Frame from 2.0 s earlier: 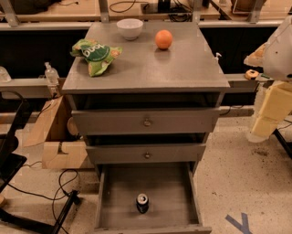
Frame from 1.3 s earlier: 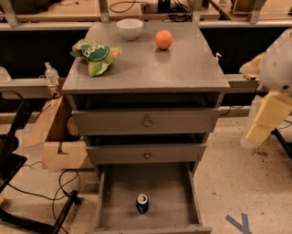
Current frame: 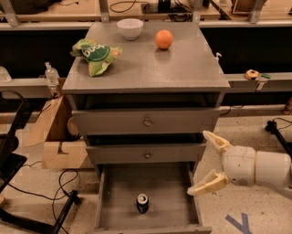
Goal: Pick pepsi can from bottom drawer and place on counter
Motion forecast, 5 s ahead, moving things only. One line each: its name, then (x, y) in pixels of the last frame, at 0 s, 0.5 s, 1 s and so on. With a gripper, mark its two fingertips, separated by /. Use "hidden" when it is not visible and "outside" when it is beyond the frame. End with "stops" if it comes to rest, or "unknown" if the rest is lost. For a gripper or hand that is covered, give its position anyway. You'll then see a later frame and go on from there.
robot gripper with yellow fingers: (203, 132)/(188, 192) (202, 134)/(187, 195) (194, 143)/(181, 202) (181, 159)/(172, 214) (173, 172)/(166, 220) (170, 173)/(164, 219) (164, 173)/(159, 215) (160, 173)/(156, 212) (153, 178)/(150, 216) (145, 183)/(144, 216) (140, 191)/(139, 209)

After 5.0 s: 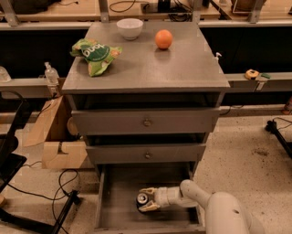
blue pepsi can: (142, 203) (142, 203) (141, 203) (151, 190) (163, 172) (167, 163) (170, 154) (174, 127) (176, 97) (178, 71) (184, 50)
robot gripper with yellow fingers: (140, 191)/(139, 209) (139, 191)/(139, 208) (138, 191)/(138, 207) (147, 177)/(148, 195) (160, 159)/(160, 176) (163, 149)/(163, 167) (166, 139)/(166, 158) (169, 110)/(169, 130) (171, 79)/(169, 98) (173, 52)/(170, 70) (178, 32)/(175, 49)

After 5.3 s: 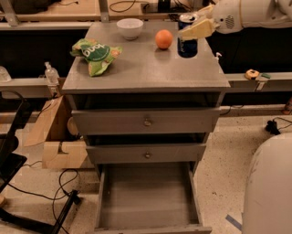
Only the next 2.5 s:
blue pepsi can: (188, 36) (193, 40) (195, 52) (193, 53) (191, 54) (190, 55)
robot gripper with yellow fingers: (182, 19)/(178, 34) (189, 25)/(185, 38) (192, 37)/(188, 50) (190, 40)/(186, 52) (188, 42)/(184, 54) (187, 44)/(183, 55)

